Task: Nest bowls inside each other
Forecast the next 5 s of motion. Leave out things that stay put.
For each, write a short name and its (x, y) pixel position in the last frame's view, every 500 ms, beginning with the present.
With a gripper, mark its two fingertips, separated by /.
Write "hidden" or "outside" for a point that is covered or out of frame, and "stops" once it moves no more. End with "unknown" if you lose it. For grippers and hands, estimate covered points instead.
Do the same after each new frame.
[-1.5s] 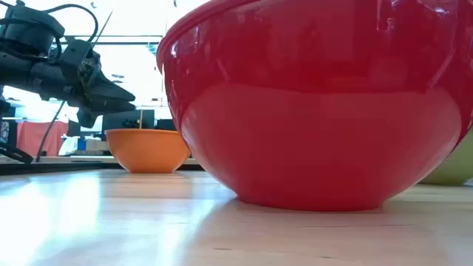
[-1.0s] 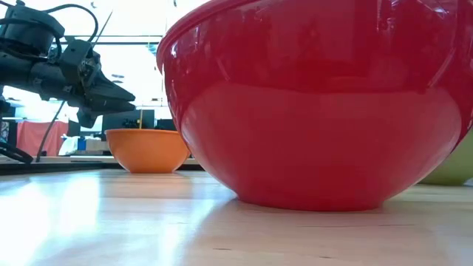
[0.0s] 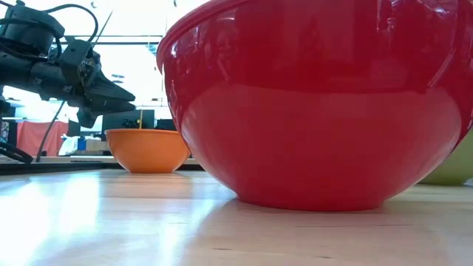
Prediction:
orange bowl: (150, 150) (150, 150) (150, 150) (150, 150) (150, 150) (150, 150) (150, 150) (150, 150) (150, 150) (152, 144) (161, 124)
robot's left gripper: (133, 106)/(133, 98) (133, 106)/(133, 98) (138, 83)/(138, 76) (132, 35)/(129, 22) (114, 16)/(110, 3) (119, 15)/(121, 5) (110, 50)/(121, 35) (111, 66)/(125, 52) (111, 66)/(125, 52) (77, 118)/(98, 110) (93, 116)/(111, 106)
robot's right gripper: (350, 87)/(350, 104) (350, 87)/(350, 104) (350, 53)/(349, 76) (359, 32)/(359, 60) (312, 39)/(321, 62) (248, 31)/(258, 53) (212, 87)/(227, 100) (191, 114)/(208, 123) (186, 137)/(201, 143) (192, 139)/(195, 140) (190, 140)/(191, 140)

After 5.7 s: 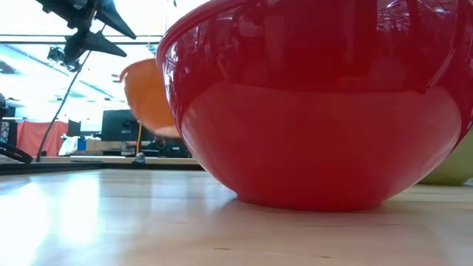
orange bowl: (173, 96) (214, 41) (248, 6) hidden hidden hidden hidden hidden hidden hidden hidden
robot's left gripper: (127, 55)/(136, 40) (127, 56)/(136, 41) (128, 59)/(139, 45) (135, 66)/(146, 54) (137, 65)/(148, 52) (137, 65)/(149, 52) (143, 60)/(153, 45) (156, 61)/(166, 45) (161, 61)/(171, 44) stops
robot's right gripper: (201, 104)/(201, 105) (224, 44)/(225, 45) (248, 70)/(248, 71) (271, 105)/(270, 106) (272, 109)/(270, 112) (261, 81)/(257, 93) (299, 71)/(292, 83) (346, 88)/(346, 96) (378, 117)/(383, 118) (392, 142)/(396, 142) (399, 153)/(400, 153)

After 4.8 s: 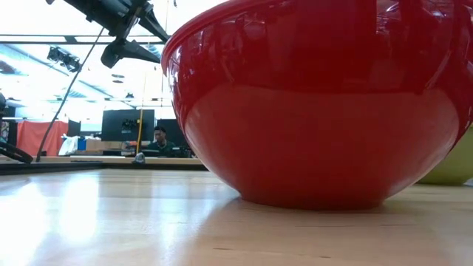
green bowl: (439, 148) (439, 148) (426, 148) (424, 148) (424, 148) (424, 148) (424, 148) (424, 148) (423, 148) (411, 142) hidden
robot's right gripper: (398, 149)/(399, 148) (400, 155)/(401, 155) (401, 155)/(401, 155) (400, 145)/(400, 145) (388, 116)/(388, 117) (379, 117)/(379, 119) (398, 146)/(397, 148) (405, 157)/(404, 157) (403, 156)/(403, 156) (395, 137)/(395, 137) (386, 109)/(386, 109)

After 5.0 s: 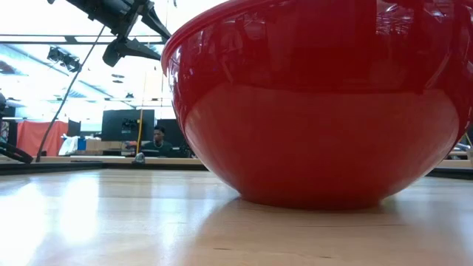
robot's left gripper: (163, 58)/(173, 41) (163, 58)/(173, 41) (164, 57)/(173, 40) (164, 60)/(174, 43) (165, 58)/(174, 40) (165, 58)/(174, 40) (168, 59)/(177, 39) (185, 100)/(198, 84) (191, 112)/(205, 96) (199, 106)/(212, 97) (214, 140)/(230, 130)
robot's right gripper: (386, 109)/(386, 109) (386, 109)/(386, 109) (365, 87)/(365, 88) (299, 64)/(298, 65) (283, 102)/(282, 103) (291, 85)/(282, 100) (290, 59)/(286, 75) (276, 67)/(280, 74) (304, 84)/(311, 91) (324, 96)/(331, 103) (316, 85)/(321, 94)

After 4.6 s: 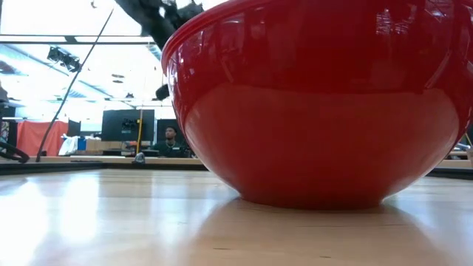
robot's left gripper: (204, 109)/(217, 101) (215, 146)/(232, 136) (218, 162)/(235, 154) (226, 159)/(234, 154) (231, 156)/(233, 154) (234, 142)/(234, 142) (238, 73)/(238, 73) (250, 45)/(250, 44) (270, 93)/(270, 92) (263, 101)/(263, 100) (265, 113)/(266, 113)
robot's right gripper: (325, 95)/(332, 103) (315, 84)/(321, 93) (313, 82)/(319, 91) (310, 82)/(316, 91) (311, 82)/(317, 91) (316, 83)/(322, 93) (338, 74)/(342, 83) (342, 80)/(345, 89) (326, 68)/(329, 78) (324, 65)/(326, 75) (324, 70)/(327, 80)

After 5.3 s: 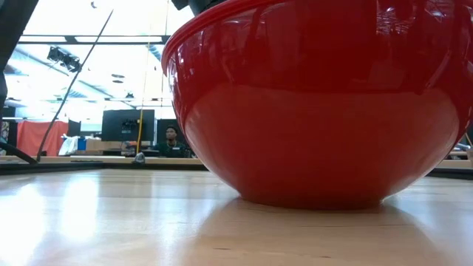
robot's left gripper: (268, 118)/(271, 116) (261, 110)/(276, 98) (254, 56)/(266, 43) (209, 55)/(217, 43) (166, 83)/(176, 73) (169, 82)/(179, 72) (185, 67)/(194, 56) (187, 65)/(197, 53) (189, 69)/(201, 57) (187, 62)/(199, 48) (189, 47)/(199, 31)
robot's right gripper: (333, 90)/(337, 98) (336, 94)/(340, 103) (350, 138)/(362, 140) (350, 153)/(361, 153) (355, 168)/(361, 167) (349, 167)/(351, 167) (344, 146)/(344, 146) (334, 138)/(335, 138) (317, 82)/(317, 83) (292, 78)/(291, 80) (294, 118)/(292, 122)

